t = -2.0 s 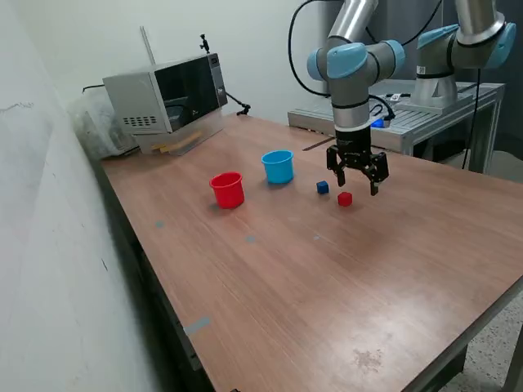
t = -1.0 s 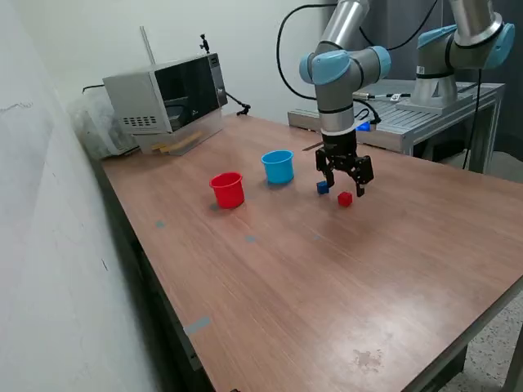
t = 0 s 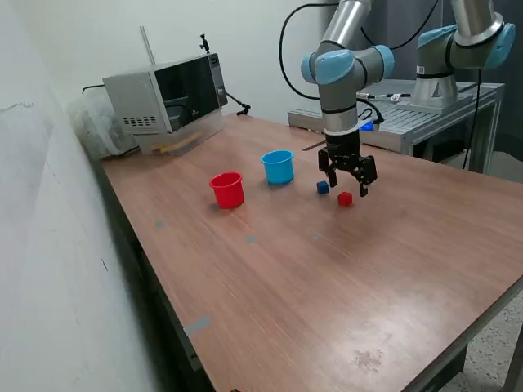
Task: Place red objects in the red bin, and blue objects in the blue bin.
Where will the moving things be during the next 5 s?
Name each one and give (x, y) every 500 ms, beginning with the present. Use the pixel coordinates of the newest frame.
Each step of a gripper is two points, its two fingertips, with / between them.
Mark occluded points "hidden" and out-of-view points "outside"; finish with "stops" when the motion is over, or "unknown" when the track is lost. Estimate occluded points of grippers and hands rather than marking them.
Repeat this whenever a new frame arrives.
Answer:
red cube: (345, 198) (345, 198) (345, 198) (345, 198) (345, 198) (345, 198) (348, 200) (353, 201) (332, 190) (305, 175) (276, 163)
gripper: (335, 187)/(363, 195) (338, 187)/(367, 195) (342, 189)/(372, 197) (342, 190)/(373, 197) (343, 191)/(373, 199) (342, 192)/(373, 200) (350, 197)/(362, 200) (356, 200)/(356, 200) (349, 188)/(349, 188) (320, 166)/(320, 166) (279, 162)/(279, 162)

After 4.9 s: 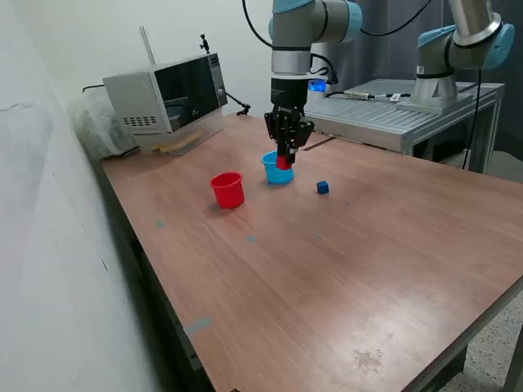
red cube: (284, 163) (251, 162) (233, 159) (232, 163) hidden hidden hidden hidden hidden hidden hidden
gripper: (286, 161)/(286, 161) (252, 161)/(252, 161) (234, 158)/(234, 158) (235, 165)/(235, 165) (232, 167)/(232, 167) (227, 159)/(232, 168) (227, 153)/(235, 167) (259, 141)/(271, 155) (302, 151)/(314, 166) (318, 156)/(330, 171) (326, 160)/(340, 174)

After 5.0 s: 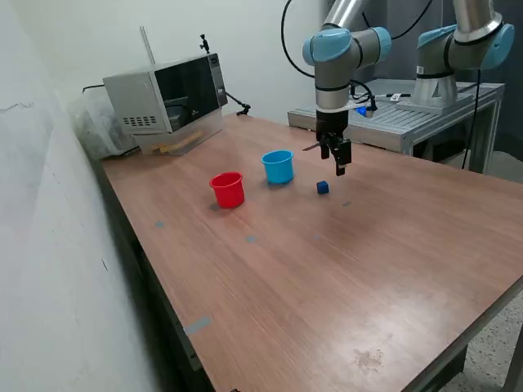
blue cube: (323, 187) (323, 187) (323, 187) (323, 187) (323, 187) (323, 187) (323, 187) (322, 187) (314, 177) (295, 156) (281, 147)
gripper: (326, 160)/(340, 174) (321, 167)/(334, 182) (320, 172)/(333, 188) (319, 175)/(331, 191) (319, 177)/(332, 193) (319, 178)/(332, 194) (319, 179)/(332, 195) (325, 191)/(325, 191) (318, 183)/(318, 183) (294, 158)/(294, 158) (280, 151)/(280, 151)

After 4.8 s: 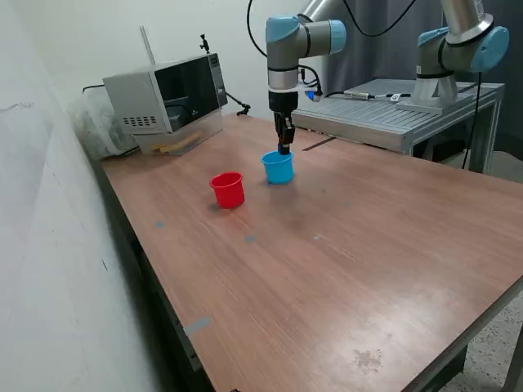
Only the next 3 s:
gripper: (284, 153)/(284, 153) (277, 149)/(277, 149) (277, 148)/(277, 148) (277, 142)/(279, 150) (279, 117)/(283, 129) (327, 62)/(342, 70) (397, 20)/(424, 25)

